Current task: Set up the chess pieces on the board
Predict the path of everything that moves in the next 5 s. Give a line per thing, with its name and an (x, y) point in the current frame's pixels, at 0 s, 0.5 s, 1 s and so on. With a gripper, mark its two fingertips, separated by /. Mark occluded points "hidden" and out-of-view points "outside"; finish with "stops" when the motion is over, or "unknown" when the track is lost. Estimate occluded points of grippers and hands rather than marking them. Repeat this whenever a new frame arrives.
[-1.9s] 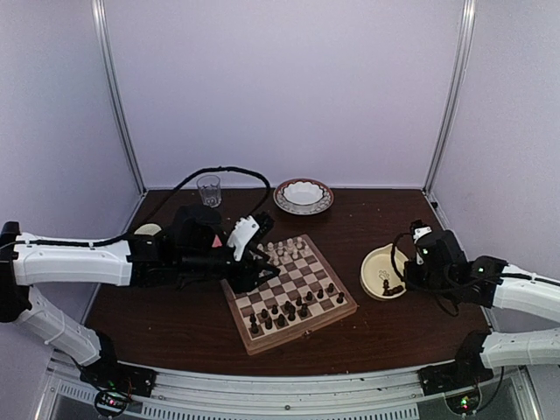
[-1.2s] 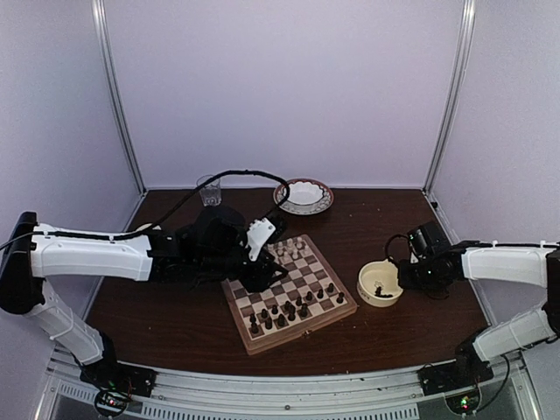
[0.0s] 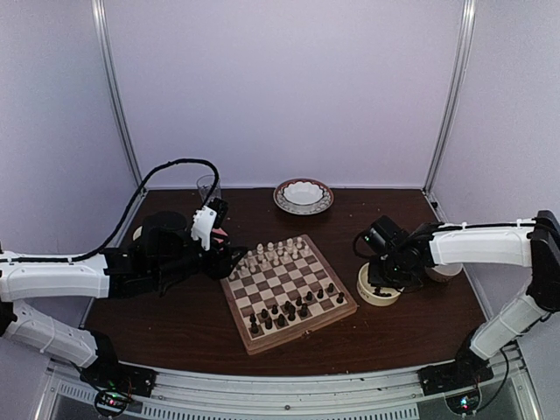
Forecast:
black chess bishop: (384, 295) hidden hidden (381, 285) (353, 266) hidden hidden hidden hidden hidden hidden
robot's left gripper: (229, 239)/(246, 249) (230, 239)/(247, 249) (229, 238)/(246, 248) (243, 245)/(258, 257) (265, 258)/(274, 272) (279, 257)/(284, 271) (283, 260)/(286, 272) (285, 261)/(287, 270) (285, 263)/(286, 267) (284, 270)/(286, 274) (291, 282)/(292, 287)
robot's right gripper: (374, 279)/(385, 280) (370, 285)/(374, 285) (374, 260)/(377, 260) (370, 255)/(373, 255) (353, 247)/(356, 246) (296, 248)/(298, 246) (276, 244)/(278, 243) (273, 242)/(275, 240) (269, 247)/(275, 243) (299, 238)/(311, 231) (292, 268)/(307, 261)

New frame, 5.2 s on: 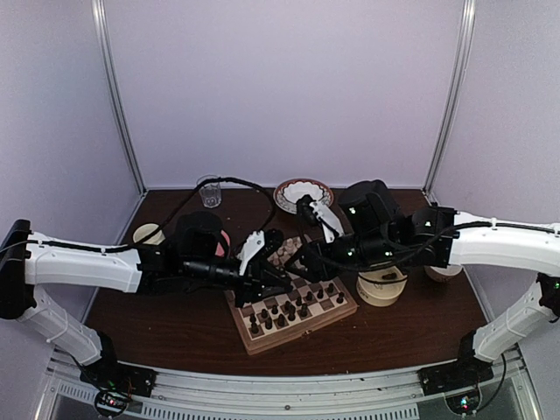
robot's left gripper: (290, 283)/(291, 289) (290, 282)/(291, 288) (289, 281)/(291, 286) (289, 281)/(290, 286) (289, 281)/(291, 286) (290, 281)/(292, 286) (289, 271)/(294, 290) (265, 251)/(278, 270) (253, 244)/(268, 262) (244, 238)/(261, 254) (243, 237)/(261, 253)
robot's right gripper: (285, 268)/(299, 262) (277, 267)/(292, 262) (285, 271)/(293, 268) (289, 271)/(292, 270) (286, 273)/(298, 268) (283, 274)/(292, 270) (300, 268)/(304, 266) (322, 290)/(326, 288) (314, 294)/(317, 292) (313, 299)/(317, 297) (313, 302)/(317, 300)

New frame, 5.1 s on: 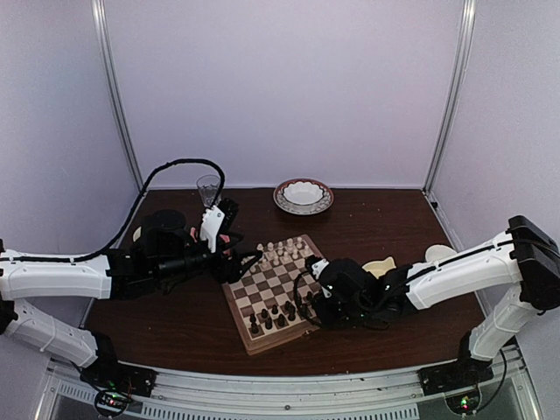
robot's left gripper: (243, 237)/(261, 253) (243, 237)/(261, 254) (243, 238)/(261, 254) (243, 238)/(261, 254) (245, 240)/(262, 257) (243, 241)/(260, 257) (239, 239)/(257, 255) (240, 240)/(258, 256) (240, 241)/(258, 257) (244, 244)/(262, 261) (248, 247)/(270, 265)
robot's right gripper: (313, 303)/(317, 301) (314, 304)/(318, 302) (312, 306)/(319, 302) (323, 293)/(332, 288) (376, 265)/(388, 267) (384, 266)/(398, 274) (380, 270)/(393, 281) (383, 266)/(392, 275) (381, 268)/(385, 270) (371, 241)/(375, 242) (322, 250)/(325, 247)

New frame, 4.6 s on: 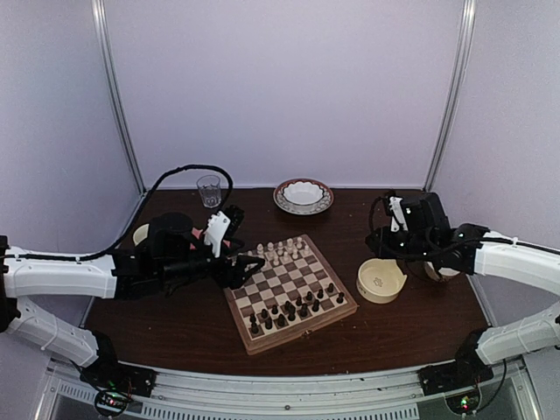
robot's left gripper: (245, 245)/(264, 262) (250, 247)/(271, 265) (277, 264)/(289, 269) (294, 268)/(298, 262) (300, 269)/(303, 261) (306, 274)/(309, 269) (308, 275)/(310, 270) (307, 273)/(308, 270) (307, 272)/(308, 270) (307, 272)/(308, 269) (304, 268)/(305, 265)
robot's right gripper: (367, 241)/(371, 241) (313, 255)/(316, 252) (308, 268)/(310, 264) (304, 271)/(307, 266) (303, 276)/(305, 270) (304, 274)/(307, 268) (303, 277)/(305, 272) (303, 277)/(305, 272) (302, 278)/(306, 270) (299, 279)/(309, 261) (313, 264)/(328, 244)

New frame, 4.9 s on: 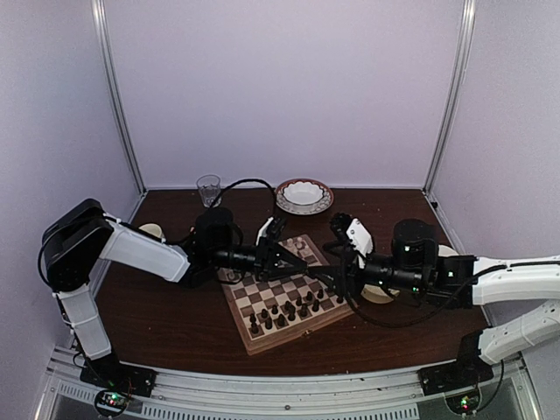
black chess knight: (308, 271) (308, 265) (306, 259) (304, 258) (304, 258) hidden hidden hidden hidden (326, 301) (326, 302)
robot's left gripper: (305, 269)/(306, 266) (303, 258)/(303, 256) (302, 256)/(302, 254) (302, 254)/(301, 251) (299, 254)/(298, 250) (265, 240)/(274, 240) (230, 233)/(248, 240) (206, 232)/(233, 240) stops
robot's right gripper: (309, 269)/(324, 248) (316, 268)/(328, 265) (308, 261)/(314, 262) (307, 256)/(309, 257) (310, 259)/(310, 259) (344, 245)/(346, 245) (342, 280)/(343, 279) (329, 292)/(331, 291) (329, 297)/(330, 296) stops

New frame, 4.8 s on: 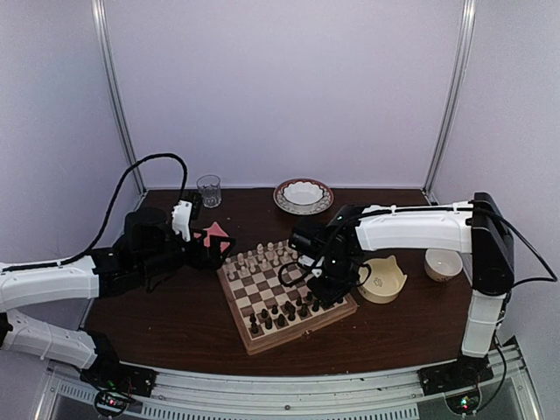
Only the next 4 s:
robot's left gripper: (206, 233)/(234, 241) (207, 234)/(235, 242) (207, 234)/(235, 243) (208, 234)/(235, 243) (207, 234)/(235, 243) (184, 225)/(216, 236) (160, 222)/(193, 234) (146, 228)/(178, 240) (130, 237)/(160, 243)
robot's right gripper: (328, 302)/(330, 300) (325, 300)/(329, 297) (325, 300)/(330, 296) (325, 300)/(330, 296) (321, 279)/(332, 272) (383, 217)/(419, 211) (417, 222)/(449, 220) (417, 232)/(446, 232) (416, 228)/(445, 228)

